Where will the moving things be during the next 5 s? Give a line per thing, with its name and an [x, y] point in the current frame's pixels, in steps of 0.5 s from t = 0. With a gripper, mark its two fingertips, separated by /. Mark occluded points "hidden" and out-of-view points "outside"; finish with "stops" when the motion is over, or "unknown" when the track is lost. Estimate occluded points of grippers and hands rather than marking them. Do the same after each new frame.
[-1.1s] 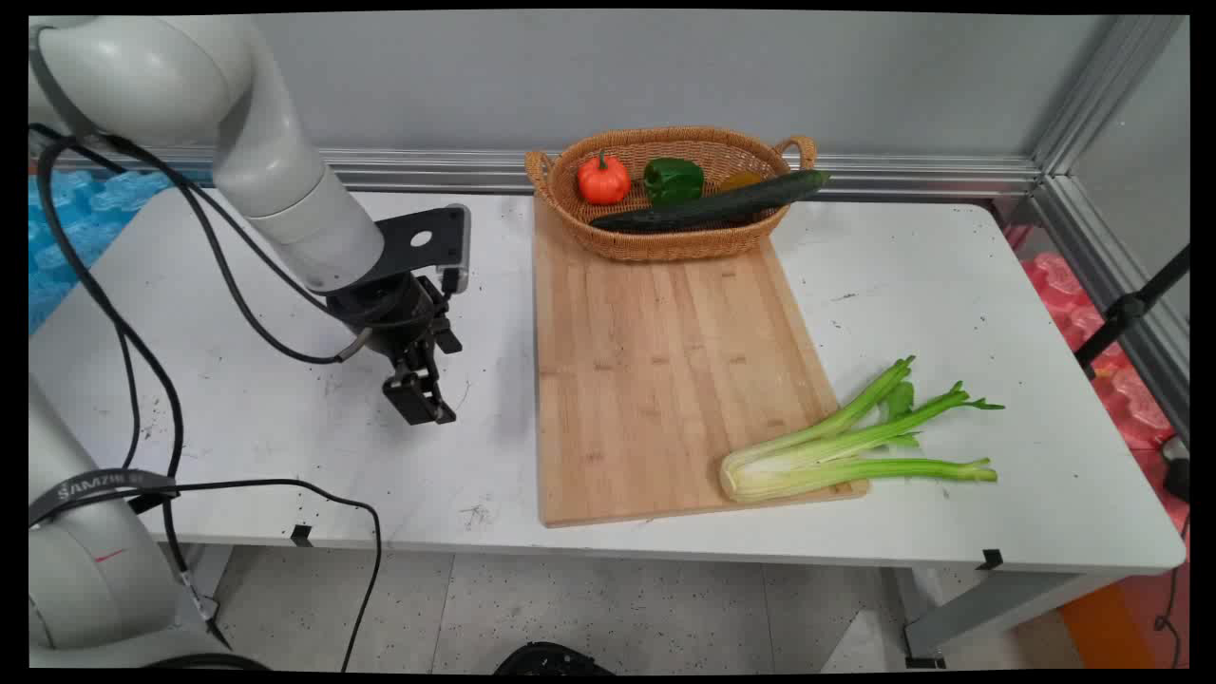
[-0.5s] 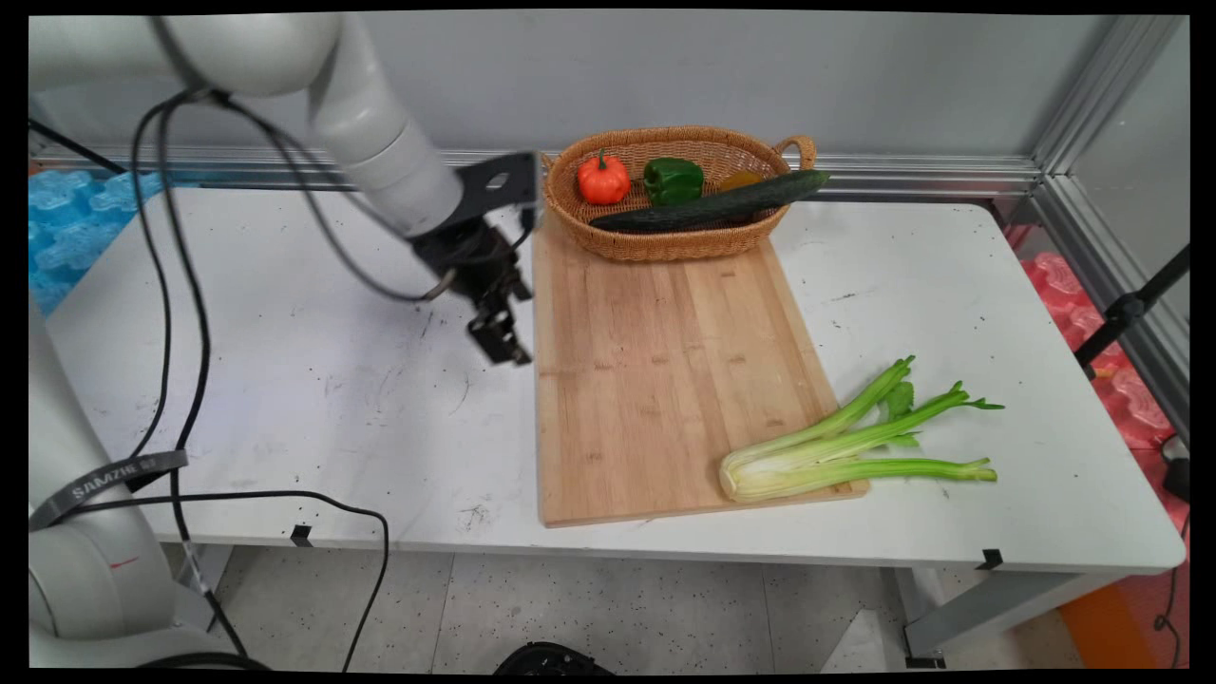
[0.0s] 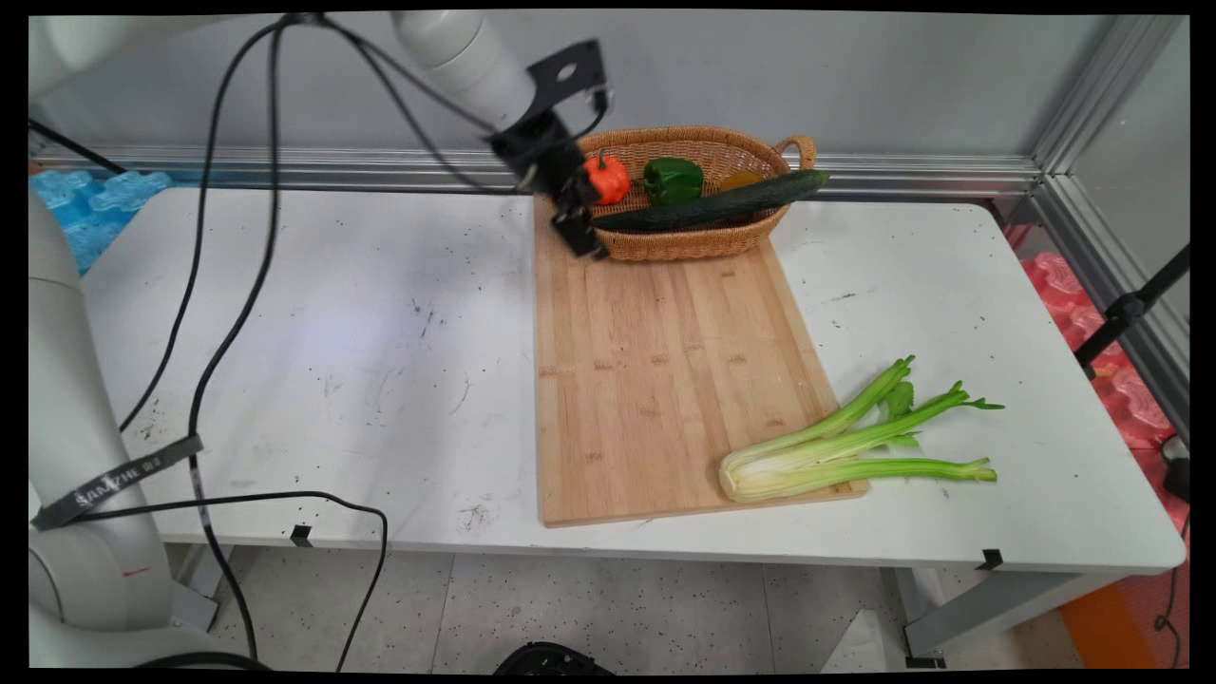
dark green cucumber: [711, 207] [711, 207] [711, 207] [711, 207] [713, 207] [717, 205] [752, 173] [778, 168] [777, 211] [753, 276] [730, 337]
black robot gripper: [602, 256]/[597, 200] [635, 245]/[629, 196] [667, 233]/[661, 193] [698, 222]/[692, 190] [701, 222]/[697, 194] [708, 220]/[704, 196] [748, 191]/[741, 167] [778, 187]/[769, 161] [781, 230]/[771, 200] [760, 296]/[751, 267] [737, 358]/[728, 329]

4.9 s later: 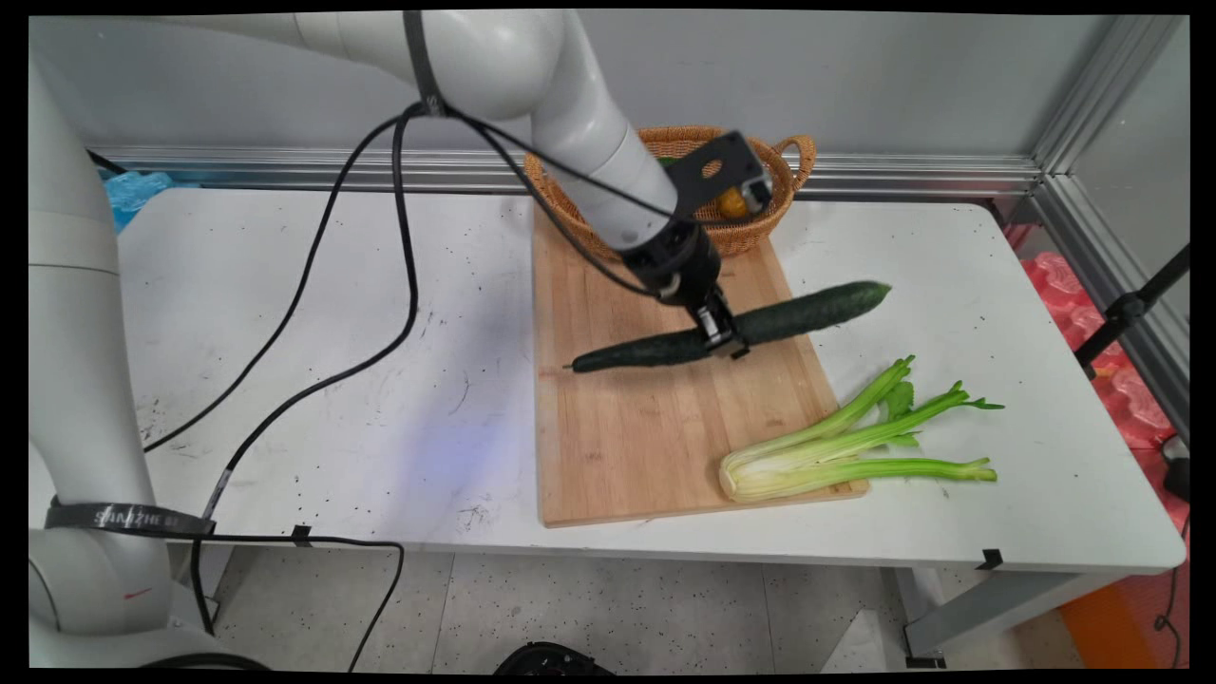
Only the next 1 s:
dark green cucumber: [732, 332] [717, 368] [705, 388]
black robot gripper: [739, 353]/[730, 325] [727, 387]/[718, 358] [718, 405]/[709, 376]

